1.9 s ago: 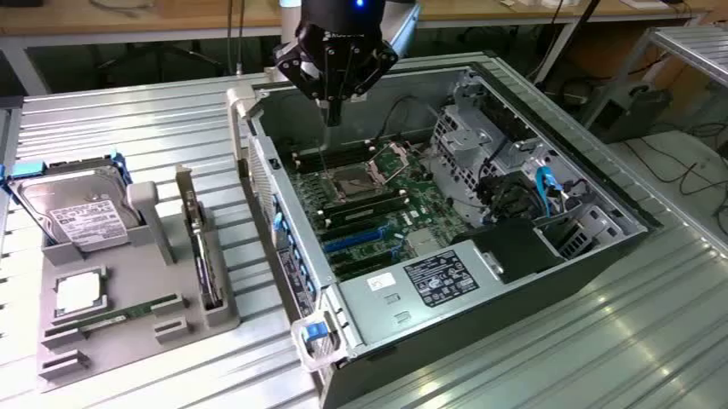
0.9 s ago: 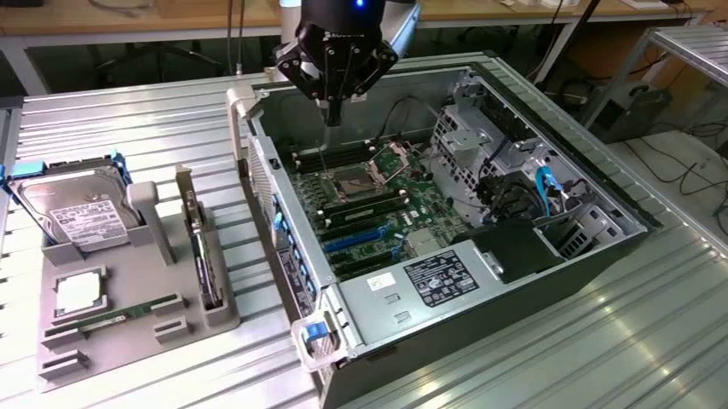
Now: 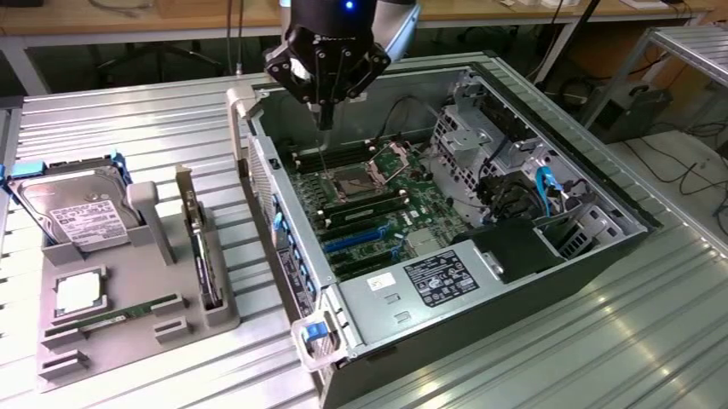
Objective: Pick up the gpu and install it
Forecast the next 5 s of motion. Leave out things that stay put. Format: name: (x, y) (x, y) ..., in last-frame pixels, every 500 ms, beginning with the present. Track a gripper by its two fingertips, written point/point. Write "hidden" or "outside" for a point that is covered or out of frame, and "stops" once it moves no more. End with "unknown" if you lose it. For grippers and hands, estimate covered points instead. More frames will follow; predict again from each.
gripper: (324, 126)/(324, 126) (311, 132)/(311, 132) (295, 141)/(294, 141) (281, 148)/(280, 148) (259, 159)/(259, 159) (240, 168)/(239, 168) (219, 178)/(219, 178) (194, 190)/(193, 191) stops

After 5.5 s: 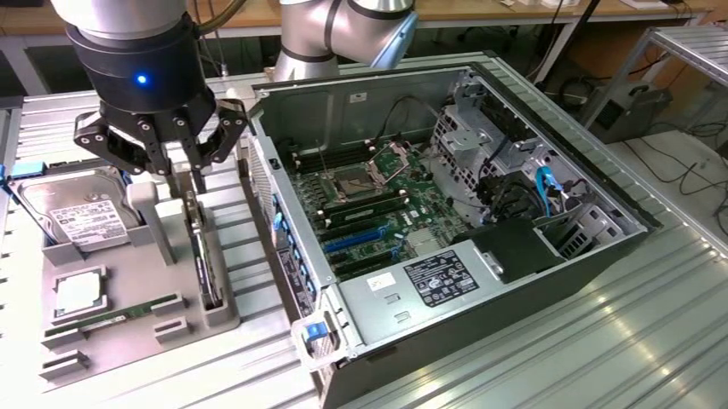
gripper: (202, 190)/(181, 194) (206, 192)/(178, 197) (207, 199)/(180, 204) (208, 207)/(181, 212) (208, 213)/(182, 218) (209, 218)/(183, 223) (207, 224)/(182, 230) (208, 229)/(183, 235) (209, 234)/(185, 239) (210, 241)/(186, 246) (209, 246)/(186, 251)

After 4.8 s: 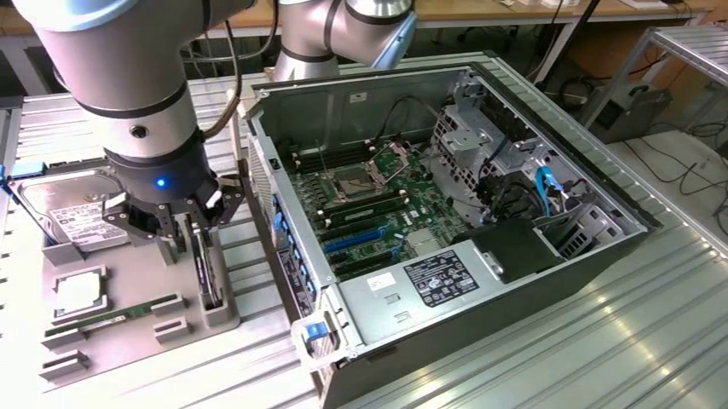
graphics card: (201, 247) (201, 247) (201, 247) (201, 247) (199, 248) (198, 249) (198, 249) (197, 247) (195, 239) (191, 229) (188, 216)
gripper: (210, 244)/(186, 249) (210, 250)/(187, 255) (211, 254)/(188, 259) (212, 256)/(189, 261) (208, 257)/(193, 260) (207, 257)/(193, 260) (207, 256)/(193, 260) (207, 255)/(193, 259) (204, 246)/(189, 250) (201, 235)/(186, 239) (199, 224)/(183, 228)

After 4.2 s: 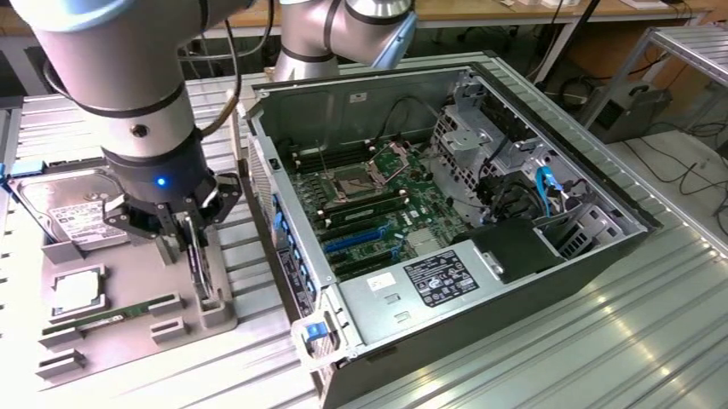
graphics card: (193, 236) (190, 224) (187, 211) (184, 198) (181, 185) (207, 174) (233, 162) (260, 150) (286, 139) (312, 137) (339, 137)
gripper: (203, 242)/(188, 246) (200, 231)/(184, 235) (198, 219)/(181, 223) (196, 206)/(179, 210) (195, 190)/(177, 194) (200, 171)/(181, 175) (228, 142)/(209, 145) (260, 136)/(242, 139) (289, 131)/(271, 134) (318, 127)/(302, 130) (350, 130)/(336, 133)

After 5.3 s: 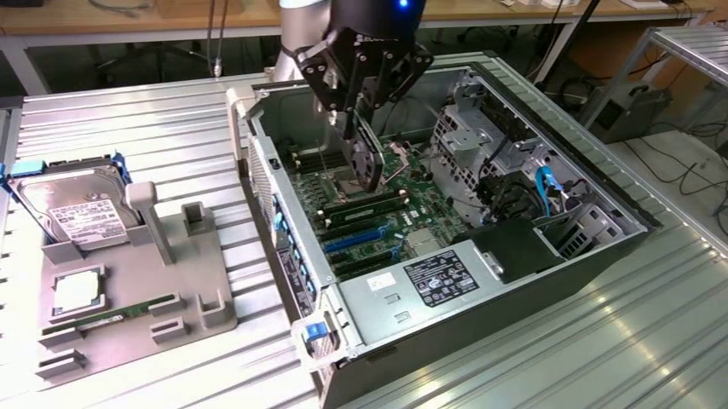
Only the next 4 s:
graphics card: (355, 137) (374, 138) (389, 140) (400, 141) stops
gripper: (362, 132)/(348, 134) (380, 134)/(367, 137) (395, 136)/(382, 139) (408, 139)/(396, 141) (410, 139)/(398, 141) stops

